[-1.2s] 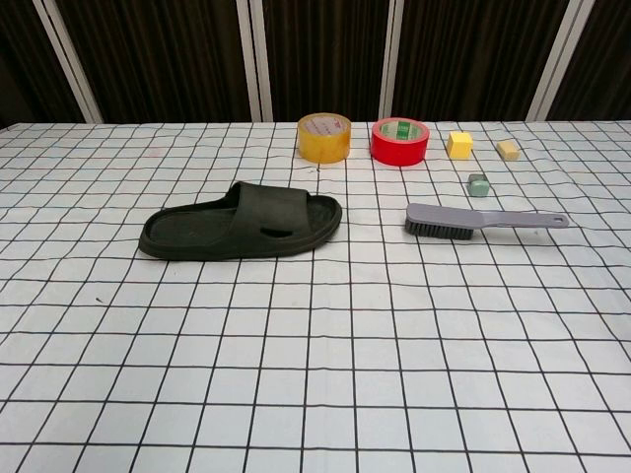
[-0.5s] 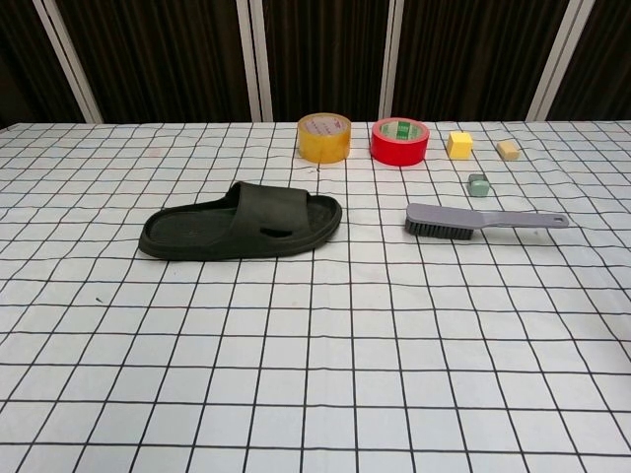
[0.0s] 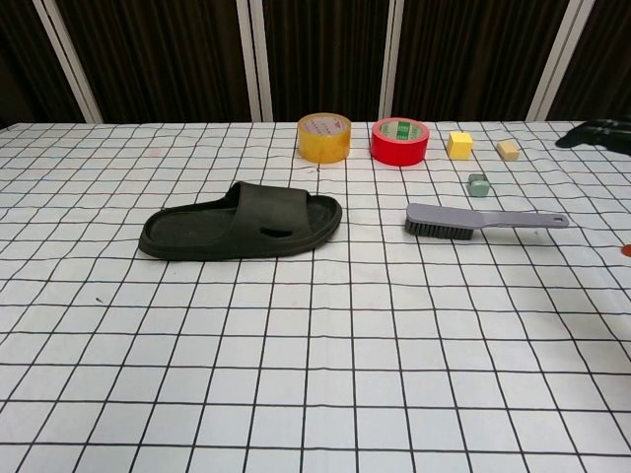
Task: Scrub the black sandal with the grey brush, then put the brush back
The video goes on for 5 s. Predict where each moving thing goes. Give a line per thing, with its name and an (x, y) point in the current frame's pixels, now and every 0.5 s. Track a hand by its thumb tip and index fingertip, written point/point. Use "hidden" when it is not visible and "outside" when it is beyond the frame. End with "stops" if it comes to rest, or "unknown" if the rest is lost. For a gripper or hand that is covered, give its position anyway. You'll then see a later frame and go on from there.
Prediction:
grey brush: (475, 221) (475, 221) (475, 221) (474, 221) (474, 222) (467, 220) (434, 207) (383, 189) (337, 187) (307, 196) (292, 202)
left robot hand: outside outside outside outside outside outside (37, 271)/(65, 186) (113, 269)/(169, 196) (142, 266)/(189, 207) (143, 270)/(182, 216) (141, 274)/(179, 223)
right robot hand: (621, 250)/(556, 144) (511, 239)/(461, 172) (480, 237)/(443, 188) (461, 238)/(434, 203) (459, 235)/(441, 209) (455, 231)/(440, 207) (431, 219)/(413, 192) (383, 201)/(365, 172) (338, 200)/(320, 170) (308, 211)/(290, 180) (295, 216)/(278, 187)

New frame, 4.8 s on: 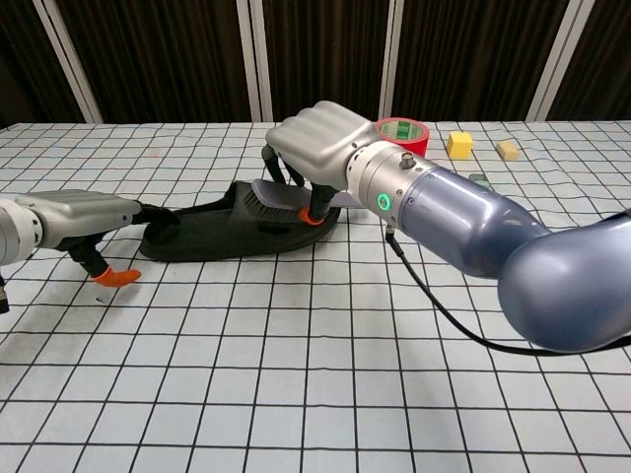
grey brush: (297, 200) (298, 200) (303, 196) (284, 200) (288, 199) (312, 198) (322, 167) (464, 149) (575, 210) (548, 245) (544, 234)
left robot hand: (141, 273)/(179, 222) (140, 275)/(177, 224) (139, 274)/(177, 223) (140, 272)/(179, 221) (139, 273)/(177, 223) (132, 273)/(170, 223) (136, 256)/(166, 186) outside outside outside outside
right robot hand: (299, 214)/(281, 185) (301, 214)/(284, 184) (303, 211)/(288, 179) (285, 215)/(270, 182) (290, 215)/(276, 183) (315, 212)/(302, 182) (326, 182)/(312, 147) (468, 164)/(455, 124) (575, 223)/(557, 188) (555, 245)/(506, 191) (598, 229)/(548, 151)

